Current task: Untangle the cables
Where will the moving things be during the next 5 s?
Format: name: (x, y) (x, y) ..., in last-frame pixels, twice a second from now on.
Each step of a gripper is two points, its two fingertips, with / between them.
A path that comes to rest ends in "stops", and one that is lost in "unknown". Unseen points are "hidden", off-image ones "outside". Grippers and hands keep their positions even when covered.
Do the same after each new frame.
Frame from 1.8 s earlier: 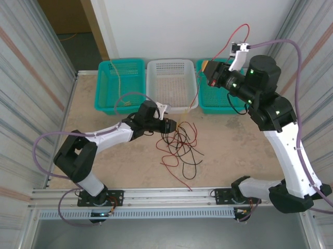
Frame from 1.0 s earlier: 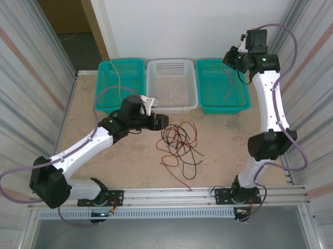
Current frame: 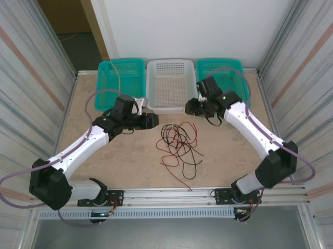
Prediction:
yellow cable: (181, 123) (181, 123) (181, 123) (180, 120) (174, 105) (176, 104) (177, 103) (175, 107) (171, 113) (170, 117) (166, 111)
black cable: (175, 137) (175, 137) (175, 137) (175, 134) (175, 120) (175, 120) (168, 118) (162, 124) (169, 131) (177, 129) (177, 129)
red cable: (182, 137) (182, 137) (182, 137) (181, 135) (181, 127) (181, 124) (184, 122) (185, 121) (179, 125) (183, 130) (182, 130)
black cable: (180, 140) (180, 140) (180, 140) (180, 138) (180, 130) (180, 129) (174, 129) (170, 132) (174, 136) stops
red cable: (172, 157) (172, 157) (172, 157) (172, 156) (173, 148) (172, 143) (172, 143) (172, 144) stops
black cable: (185, 154) (185, 154) (185, 154) (185, 152) (184, 144) (184, 143) (181, 143) stops
robot's left gripper: (153, 122)/(160, 121) (153, 124)/(160, 124) (153, 125)/(160, 124) (154, 125)/(160, 125) (160, 116)/(165, 115) (164, 110)/(169, 109) (158, 106)/(158, 106) (144, 113)/(144, 113) (124, 104)/(135, 101) (168, 102)/(175, 113) (169, 104)/(169, 105)
robot's right gripper: (189, 109)/(198, 111) (183, 116)/(191, 118) (183, 117)/(188, 118) (184, 118)/(185, 118) (181, 100)/(181, 100) (179, 104)/(180, 104) (203, 101)/(203, 102) (201, 106)/(201, 106) (186, 99)/(187, 99) (182, 104)/(183, 104) (177, 108)/(185, 106)

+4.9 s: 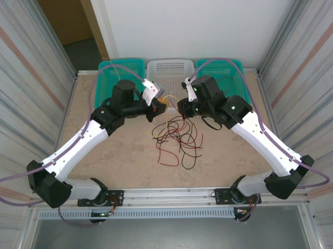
yellow cable: (166, 112) (165, 105) (164, 98) (141, 94) (119, 88) (122, 87) (128, 92) stops
red cable: (183, 130) (182, 129) (181, 128) (187, 128) (187, 131) (175, 137) (170, 136) stops
robot's left gripper: (169, 104)/(169, 105) (160, 95)/(160, 96) (161, 96)/(161, 96) (135, 89)/(135, 89) (110, 82)/(111, 82) (110, 66)/(111, 66) (117, 72)/(128, 69) (142, 93)/(155, 97) (153, 136)/(164, 142) (145, 134)/(155, 136) (146, 140)/(154, 140)
robot's right gripper: (180, 106)/(181, 105) (181, 117)/(196, 115) (173, 117)/(179, 116) (195, 114)/(195, 114) (190, 120)/(190, 120) (173, 125)/(185, 124) (176, 126)/(190, 125) (179, 128)/(193, 126) (181, 131)/(196, 131) (188, 128)/(202, 130) (190, 139)/(196, 140)

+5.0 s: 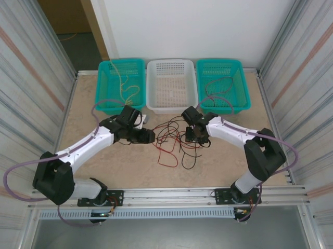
black cable: (177, 129) (178, 129) (178, 129) (179, 122) (175, 109) (175, 107) (167, 101) (164, 79) (168, 83) (169, 92) (170, 88)
robot's left gripper: (146, 140)/(154, 140) (147, 141)/(155, 141) (147, 139)/(155, 139) (150, 128)/(160, 130) (157, 112)/(166, 116) (164, 113)/(165, 113) (159, 106)/(160, 106) (158, 69)/(158, 69) (154, 80)/(168, 75) (158, 74)/(171, 75) (158, 84)/(171, 87)
robot's right gripper: (190, 139)/(196, 140) (190, 134)/(193, 134) (193, 133)/(193, 133) (193, 119)/(193, 119) (186, 106)/(187, 106) (187, 104)/(187, 104) (189, 101)/(208, 98) (199, 108)/(215, 109) (196, 113)/(212, 114) (193, 115)/(209, 116) (176, 98)/(191, 98)

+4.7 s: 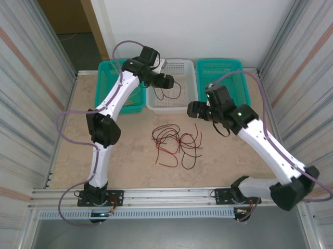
black cable: (168, 91) (171, 85) (174, 80) (169, 94) stops
red cable: (173, 136) (173, 136) (173, 136) (173, 136) (173, 136) (173, 136) (173, 136) (173, 136) (173, 135) (179, 128) (200, 98)
robot's left gripper: (157, 83)/(171, 85) (157, 84)/(170, 87) (149, 95)/(165, 101) (137, 96)/(156, 104) (133, 122)/(145, 123) (142, 132)/(151, 133) (152, 139)/(160, 141) (151, 137)/(159, 139) (153, 137)/(162, 139) (158, 135)/(166, 137) (159, 135)/(169, 139)
robot's right gripper: (191, 109)/(208, 111) (178, 94)/(184, 94) (185, 80)/(185, 80) (180, 75)/(190, 77) (180, 97)/(192, 97) (198, 136)/(211, 138) (186, 142)/(193, 143) (181, 139)/(183, 139) (178, 131)/(179, 131) (187, 113)/(187, 113) (210, 82)/(211, 82)

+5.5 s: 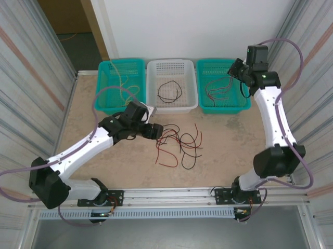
red cable: (222, 90) (221, 93) (221, 97) stops
black cable: (176, 137) (176, 137) (176, 137) (176, 137) (176, 138) (176, 137) (176, 134) (175, 131) (177, 128) (178, 125) (178, 123)
robot's left gripper: (148, 127)/(161, 131) (147, 129)/(159, 132) (147, 135)/(158, 137) (144, 136)/(154, 137) (143, 135)/(152, 135) (144, 134)/(153, 134) (151, 132)/(159, 131) (157, 131)/(164, 127) (161, 126)/(169, 128) (168, 119)/(174, 129) (181, 128)/(183, 133)
robot's right gripper: (235, 68)/(236, 69) (223, 80)/(231, 85) (191, 128)/(200, 130) (168, 142)/(176, 143) (165, 141)/(167, 142) (165, 133)/(166, 133) (174, 126)/(174, 126) (173, 127)/(173, 127) (173, 125)/(174, 125) (179, 116)/(179, 116) (179, 113)/(179, 113)

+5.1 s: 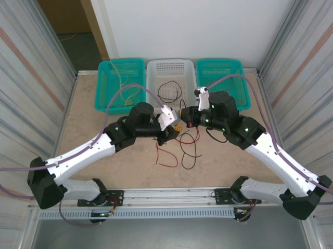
black cable: (178, 122) (172, 125) (163, 110) (165, 102) (166, 96) stops
black cable: (180, 145) (180, 145) (180, 145) (180, 145) (180, 145) (180, 145) (180, 145) (179, 138) (178, 130) (178, 126) (178, 127)
robot's left gripper: (181, 129)/(182, 131) (179, 124)/(179, 125) (168, 103)/(168, 103) (166, 75)/(171, 76) (161, 84)/(172, 84) (161, 110)/(170, 116) (149, 130)/(158, 134) (149, 131)/(158, 134) (158, 129)/(166, 133) (173, 136)/(180, 140) (177, 135)/(179, 136)
robot's right gripper: (180, 111)/(180, 111) (182, 112)/(193, 113) (178, 128)/(189, 131) (190, 127)/(200, 131) (200, 128)/(211, 132) (197, 140)/(205, 143) (194, 145)/(198, 145) (194, 145)/(195, 145) (189, 120)/(189, 120) (193, 116)/(193, 116) (193, 117)/(194, 117)

